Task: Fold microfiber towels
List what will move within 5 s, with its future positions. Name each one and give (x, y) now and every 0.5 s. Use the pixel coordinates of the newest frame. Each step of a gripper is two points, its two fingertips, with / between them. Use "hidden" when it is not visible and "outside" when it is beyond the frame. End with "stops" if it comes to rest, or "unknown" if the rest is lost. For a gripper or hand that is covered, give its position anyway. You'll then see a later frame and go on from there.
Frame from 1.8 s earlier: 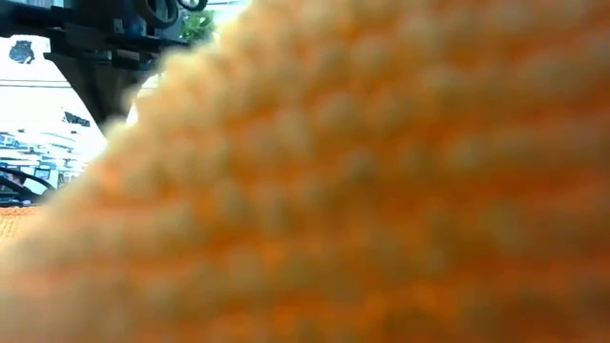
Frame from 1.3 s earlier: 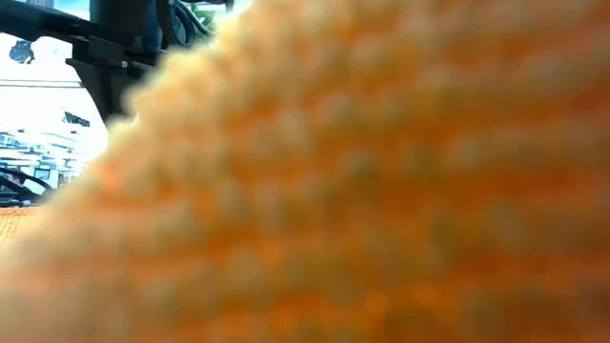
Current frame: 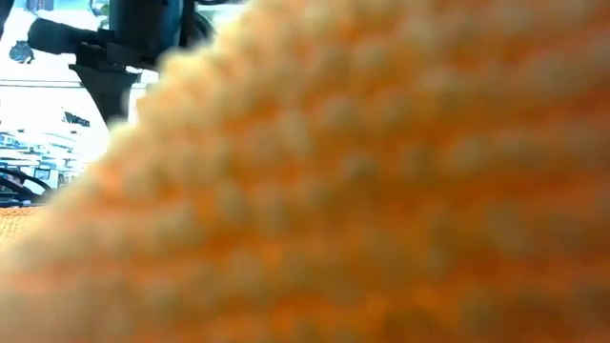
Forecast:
left black gripper: (112, 143)/(121, 140) (92, 167)/(102, 164) (74, 191)/(84, 188) (65, 211)/(75, 208) (67, 212)/(78, 209) (147, 195)/(156, 191) (255, 176)/(265, 172) (308, 203)/(318, 199) (324, 215)/(333, 212) (329, 218)/(335, 214) (329, 218)/(335, 214)

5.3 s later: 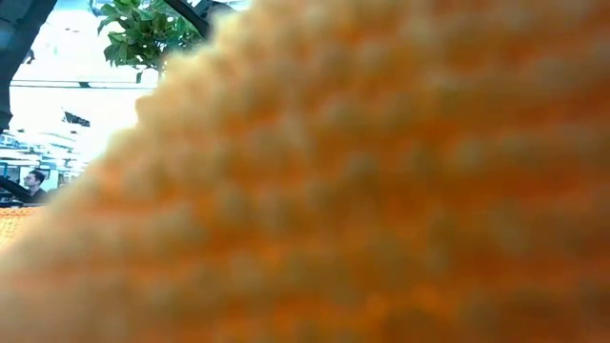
left black gripper: (329, 218)/(335, 214) (310, 201)/(317, 197) (281, 167)/(289, 163) (274, 164)/(282, 160) stops

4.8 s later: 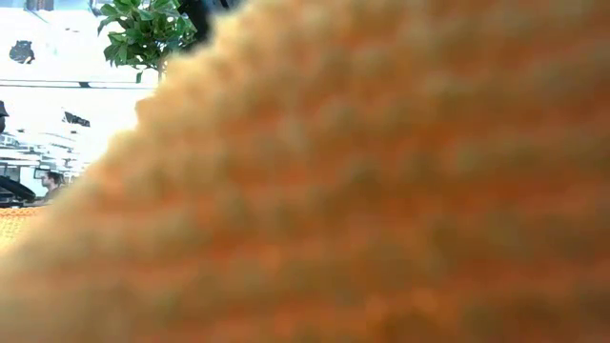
left black gripper: (274, 164)/(282, 160) (274, 164)/(282, 160) (274, 164)/(282, 160) (274, 164)/(282, 160) (274, 164)/(282, 160) (274, 164)/(282, 160) (273, 170)/(282, 166) (272, 181)/(281, 177) (272, 205)/(281, 201) (272, 218)/(279, 215) (273, 221)/(279, 218)

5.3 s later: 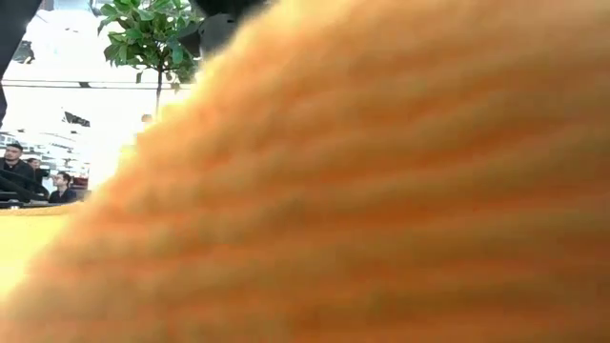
orange microfiber towel: (353, 206) (341, 229) (331, 230) (326, 228) stops
left black gripper: (274, 221)/(280, 218) (282, 220)/(287, 217) (286, 220)/(291, 217) (275, 214)/(286, 210) (259, 147)/(269, 140) (217, 122)/(227, 111) (168, 108)/(179, 93) (132, 78)/(141, 68) (129, 59)/(136, 54) stops
right black gripper: outside outside outside outside outside outside outside (370, 192)/(398, 187) (378, 211)/(399, 213) (389, 212)/(398, 214) (396, 212)/(408, 215)

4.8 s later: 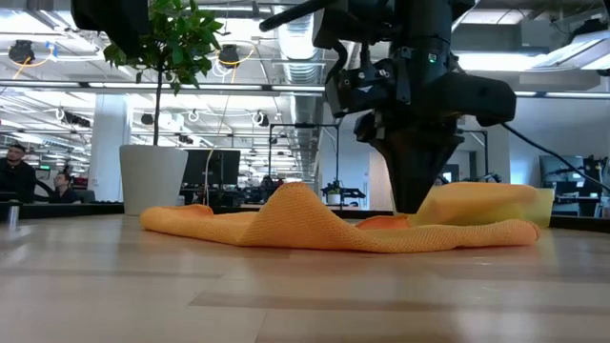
orange microfiber towel: (324, 228) (324, 228) (326, 228) (334, 225) (340, 224) (341, 224) (341, 224) (342, 223) (348, 217) (363, 203) (365, 215)
left black gripper: (132, 57)/(138, 52) (133, 59)/(140, 54) (133, 60)/(140, 55) (154, 101)/(162, 90) (178, 159)/(185, 148) (189, 204)/(196, 194) (193, 216)/(200, 208) (193, 211)/(199, 207) (183, 194)/(189, 191) (200, 138)/(204, 135) (238, 147)/(242, 143)
right black gripper: (401, 212)/(409, 213) (389, 212)/(406, 217) (393, 218)/(408, 225) (399, 199)/(408, 205) (405, 187)/(411, 191) (406, 186)/(412, 190) (404, 186)/(410, 190) (406, 184)/(411, 188) (418, 170)/(424, 172) (469, 135)/(474, 137) (486, 149)/(491, 151)

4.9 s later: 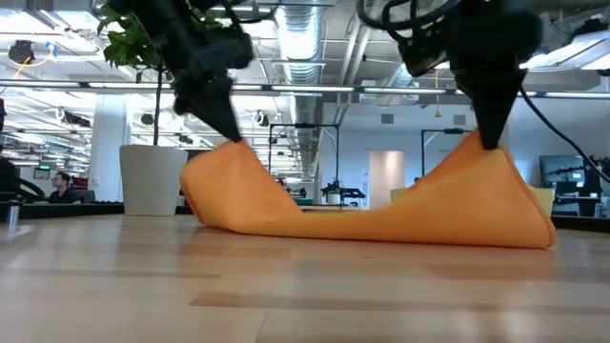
orange microfiber towel: (364, 215) (369, 214) (369, 214) (362, 226) (362, 226) (362, 226) (366, 226) (377, 225) (409, 221) (455, 214) (480, 215)
left black gripper: (235, 143)/(240, 139) (247, 155)/(252, 151) (254, 153)/(260, 149) (244, 156)/(254, 153) (219, 174)/(227, 167) (211, 202)/(221, 193) (219, 212)/(227, 205) (250, 205)/(254, 200) (335, 171)/(340, 165) (437, 159)/(443, 151) (492, 166)/(498, 158)
right black gripper: (486, 147)/(491, 149) (492, 158)/(497, 160) (501, 166)/(506, 170) (491, 158)/(497, 165) (482, 126)/(489, 131) (469, 110)/(474, 115) (464, 104)/(468, 109) (466, 101)/(471, 106) (479, 84)/(483, 89) (496, 63)/(501, 68) (505, 53)/(510, 59)

